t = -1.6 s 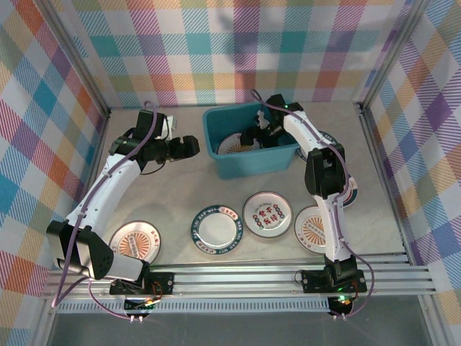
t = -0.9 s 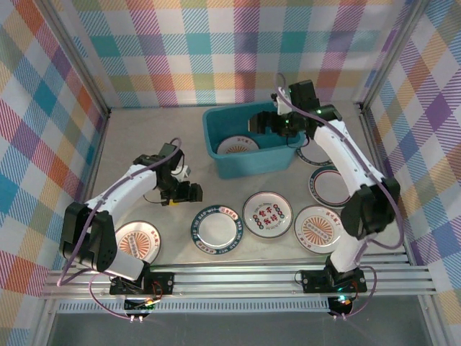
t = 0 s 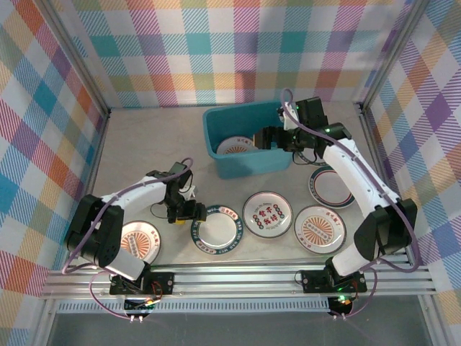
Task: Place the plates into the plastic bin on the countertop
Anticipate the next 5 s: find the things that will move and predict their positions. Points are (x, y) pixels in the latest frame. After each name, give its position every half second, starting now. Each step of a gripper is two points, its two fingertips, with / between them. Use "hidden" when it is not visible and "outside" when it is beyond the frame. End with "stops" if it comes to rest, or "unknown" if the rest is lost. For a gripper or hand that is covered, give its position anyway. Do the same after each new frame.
green-rimmed white plate: (217, 229) (218, 225) (220, 222) (221, 218) (218, 213) (211, 204) (201, 187) (193, 165) (189, 162) (186, 168) (184, 169)
robot's left gripper: (185, 222)/(203, 221) (190, 224)/(201, 223) (198, 222)/(201, 222) (196, 215)/(197, 215) (196, 212)/(196, 212) (189, 203)/(189, 203) (178, 184)/(178, 184) (171, 156)/(171, 156) (169, 161)/(169, 161) (163, 170)/(163, 170) (162, 168)/(162, 168)
robot's right gripper: (256, 142)/(276, 143) (260, 151)/(281, 153) (269, 157)/(291, 157) (286, 153)/(311, 154) (288, 152)/(313, 153) (281, 154)/(305, 156) (272, 158)/(293, 160) (256, 148)/(269, 151) (245, 151)/(257, 154) (242, 152)/(254, 155) (229, 164)/(239, 166)

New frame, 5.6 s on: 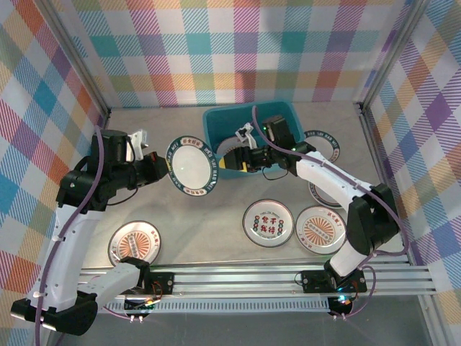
green-rimmed white plate: (192, 166) (195, 163) (195, 162) (194, 163) (214, 136) (238, 111) (249, 111) (253, 115) (252, 120) (249, 125) (246, 134)
orange sunburst plate: (238, 152) (238, 152) (238, 152) (238, 152) (238, 152) (238, 152) (238, 152) (235, 158) (232, 164) stops
teal plastic bin: (253, 139) (253, 139) (253, 139) (253, 139) (253, 139) (253, 139) (253, 139) (250, 145) (248, 151) (247, 154) (247, 156)
robot's left gripper: (167, 166)/(167, 166) (170, 163)/(170, 163) (171, 163)/(171, 163) (166, 167)/(166, 167) (160, 158)/(177, 151) (188, 141)/(205, 135) (205, 144)/(219, 140) (208, 147)/(212, 146) (198, 156)/(202, 155) (198, 160)/(202, 160) (198, 164)/(202, 164)
robot's right gripper: (220, 166)/(229, 167) (215, 163)/(222, 165) (212, 165)/(214, 166) (214, 163)/(215, 164) (231, 146)/(232, 146) (263, 104)/(264, 105) (267, 121)/(267, 122) (271, 116)/(272, 116) (270, 121)/(271, 121) (271, 119)/(271, 119) (265, 136)/(266, 136)

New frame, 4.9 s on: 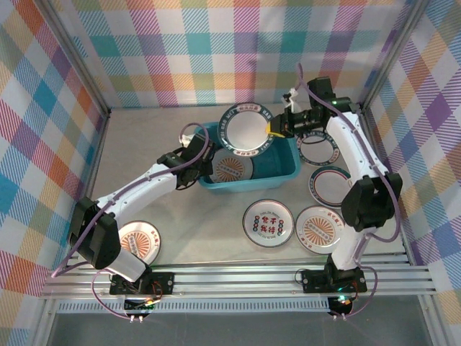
green-rimmed white plate: (246, 130) (244, 151) (240, 156) (236, 162) (235, 167) (234, 167) (233, 167) (240, 168) stops
robot's left gripper: (198, 164)/(202, 163) (198, 164)/(202, 164) (198, 166)/(202, 165) (198, 166)/(202, 165) (197, 166)/(201, 165) (197, 166)/(201, 165) (198, 163)/(202, 163) (206, 159)/(210, 159) (197, 150)/(215, 145) (140, 184)/(160, 176) (133, 229)/(154, 220)
robot's right gripper: (267, 131)/(267, 132) (265, 151)/(265, 151) (261, 156)/(262, 156) (251, 160)/(252, 160) (247, 162)/(257, 165) (243, 160)/(263, 164) (244, 145)/(264, 148) (270, 135)/(293, 136) (283, 164)/(305, 166) (275, 175)/(294, 177) (255, 188)/(274, 188)

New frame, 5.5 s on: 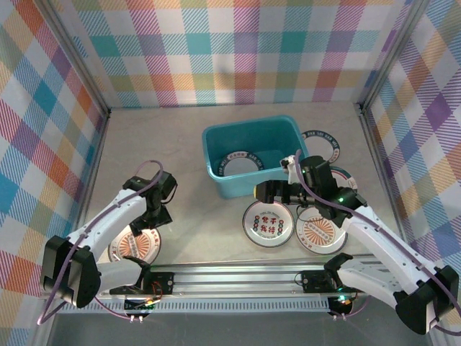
orange sunburst plate: (135, 244) (135, 244) (136, 244) (137, 244) (139, 241) (160, 205) (170, 188) (172, 180) (173, 181) (174, 187) (193, 180)
robot's left gripper: (140, 231)/(160, 223) (144, 238)/(162, 231) (151, 238)/(162, 233) (155, 235)/(159, 233) (156, 225)/(159, 223) (162, 194)/(163, 193) (165, 177)/(165, 177) (169, 174)/(169, 174) (170, 174)/(170, 174) (170, 175)/(172, 172) (151, 165)/(161, 152)
robot's right gripper: (255, 191)/(274, 191) (255, 192)/(273, 191) (254, 193)/(273, 192) (254, 193)/(273, 193) (254, 194)/(272, 193) (228, 207)/(244, 194) (196, 222)/(209, 196) (180, 208)/(195, 187) (178, 193)/(186, 185) (182, 187)/(184, 185) (198, 176)/(199, 175)

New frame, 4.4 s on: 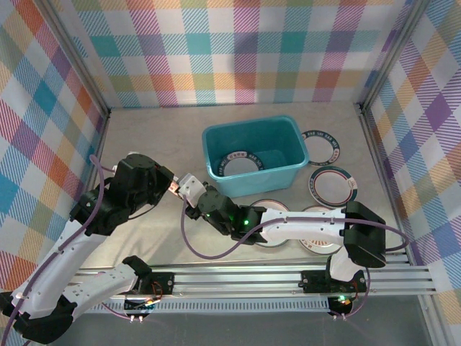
orange sunburst plate: (174, 185) (181, 189) (240, 144) (261, 128) (256, 133) (255, 140) (259, 141) (257, 148) (256, 156) (254, 164) (263, 163)
robot's left gripper: (170, 174)/(170, 174) (157, 169)/(167, 156) (156, 161)/(172, 150) (190, 153)/(207, 147) (188, 145)/(203, 139) (202, 154)/(212, 151) (207, 151)/(211, 149) (208, 149)/(211, 148) (211, 149)/(215, 148) stops
robot's right gripper: (182, 188)/(184, 186) (189, 184)/(191, 183) (252, 134)/(253, 134) (285, 121)/(287, 122) (272, 127)/(273, 127) (270, 134)/(271, 134) (274, 134)/(275, 134) (275, 136)/(276, 137) (269, 151)/(270, 151) (270, 156)/(271, 156) (278, 156)/(279, 156)

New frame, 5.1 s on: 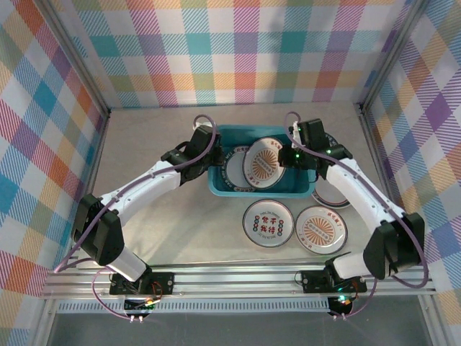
orange sunburst plate: (264, 163) (248, 169) (238, 165) (239, 163) (238, 162) (238, 164) (235, 163) stops
teal plastic bin: (261, 161) (261, 161) (256, 155) (257, 152) (257, 151) (254, 151) (250, 151) (249, 151) (249, 151) (249, 151) (252, 148)
robot's left gripper: (214, 150)/(218, 150) (213, 150)/(217, 150) (208, 150)/(212, 150) (208, 148)/(212, 148) (209, 148)/(212, 147) (205, 148)/(209, 148) (201, 148)/(204, 147) (194, 148)/(212, 145) (178, 175)/(194, 169) (209, 212)/(223, 209) (234, 217)/(247, 214)
robot's right gripper: (281, 156)/(282, 156) (265, 162)/(266, 162) (254, 158)/(256, 159) (244, 160)/(262, 165) (241, 158)/(262, 163) (240, 149)/(262, 153) (241, 137)/(263, 140) (266, 131)/(291, 135) (277, 159)/(301, 162) (272, 176)/(294, 178) (275, 186)/(297, 187)

